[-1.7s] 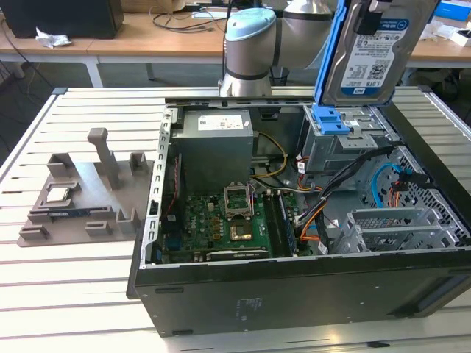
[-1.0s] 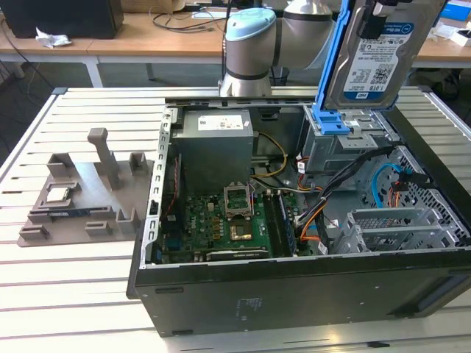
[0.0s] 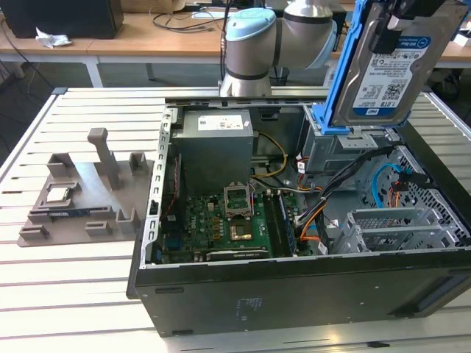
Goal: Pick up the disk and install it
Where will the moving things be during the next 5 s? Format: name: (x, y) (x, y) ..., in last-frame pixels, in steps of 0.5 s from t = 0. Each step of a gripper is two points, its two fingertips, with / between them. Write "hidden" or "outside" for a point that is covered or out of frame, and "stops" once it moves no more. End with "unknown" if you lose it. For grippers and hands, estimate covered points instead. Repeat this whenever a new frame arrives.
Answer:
hard disk in blue caddy: (389, 64) (393, 68) (398, 73) (403, 79) (414, 83) (424, 87) (434, 91) (444, 98) (454, 107) (458, 115) (453, 121)
black two-finger gripper: (383, 53)/(379, 43) (387, 58)/(383, 48) (392, 64)/(387, 54) (397, 71)/(393, 60) (411, 75)/(406, 65) (424, 79)/(419, 69) (437, 84)/(431, 73) (450, 92)/(444, 81) (462, 102)/(456, 92) (468, 112)/(461, 101) (463, 119)/(457, 108)

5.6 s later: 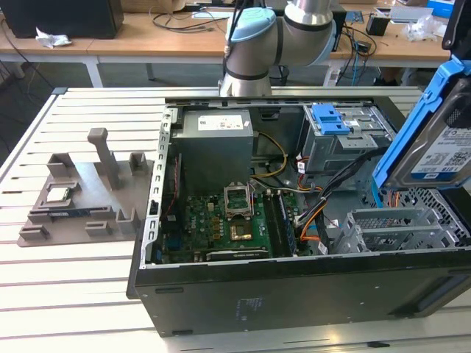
hard disk in blue caddy: (447, 129) (442, 132) (440, 134) (439, 136) (435, 144) (432, 152) (429, 159) (427, 163) (427, 163) (427, 164) (425, 167)
black two-finger gripper: (458, 127)/(451, 116) (452, 129)/(446, 118) (449, 132)/(443, 121) (447, 135)/(442, 124) (445, 143)/(439, 132) (442, 151)/(436, 140) (439, 159)/(433, 148) (438, 162)/(432, 151) (438, 163)/(432, 152) (438, 163)/(432, 152) (435, 167)/(430, 156)

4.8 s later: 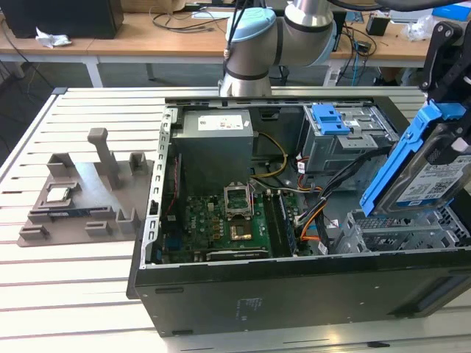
hard disk in blue caddy: (427, 164) (421, 172) (419, 175) (417, 178) (415, 183) (411, 189) (407, 197) (403, 203) (402, 205) (395, 215) (392, 221)
black two-finger gripper: (438, 163)/(432, 152) (432, 172)/(426, 161) (429, 176)/(423, 165) (427, 179)/(421, 168) (424, 184)/(419, 173) (419, 190)/(414, 180) (413, 198)/(408, 187) (409, 203)/(404, 193) (406, 206)/(401, 196) (408, 208)/(398, 181) (409, 209)/(396, 174)

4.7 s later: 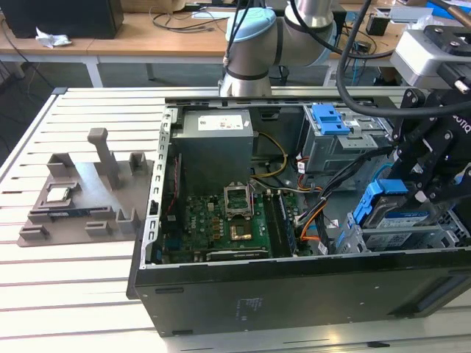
hard disk in blue caddy: (392, 221) (392, 221) (385, 232) (380, 240) stops
black two-finger gripper: (409, 209)/(396, 174) (409, 209)/(396, 174) (413, 202)/(398, 172) (413, 194)/(400, 173) (407, 188)/(400, 179) (412, 177)/(407, 171) (419, 165)/(414, 160) (423, 165)/(418, 159) (427, 164)/(422, 158) stops

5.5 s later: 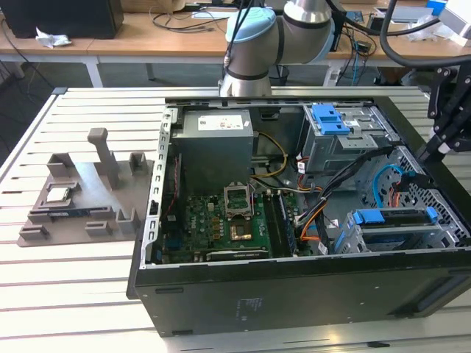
black two-finger gripper: (431, 163)/(425, 157) (432, 162)/(427, 156) (432, 165)/(427, 159) (429, 173)/(424, 167) (429, 176)/(422, 168) (429, 180)/(420, 167) (428, 184)/(418, 169) (427, 187)/(416, 171) (426, 187)/(417, 174) (425, 187)/(418, 177) (424, 187)/(418, 180)

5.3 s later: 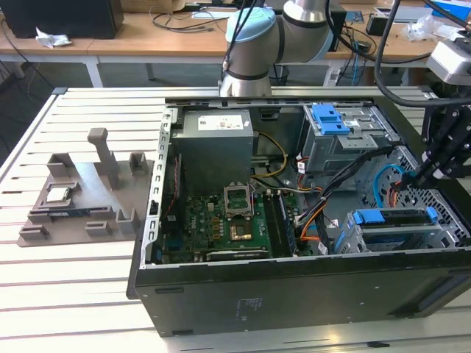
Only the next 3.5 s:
black SATA power connector: (419, 184) (422, 193) (423, 197) (421, 202) (418, 206) (416, 208) (415, 209) (414, 210)
black two-finger gripper: (423, 188)/(419, 182) (425, 196)/(421, 190) (425, 201)/(421, 194) (423, 205)/(419, 199) (419, 210)/(415, 203) (418, 211)/(413, 204) stops

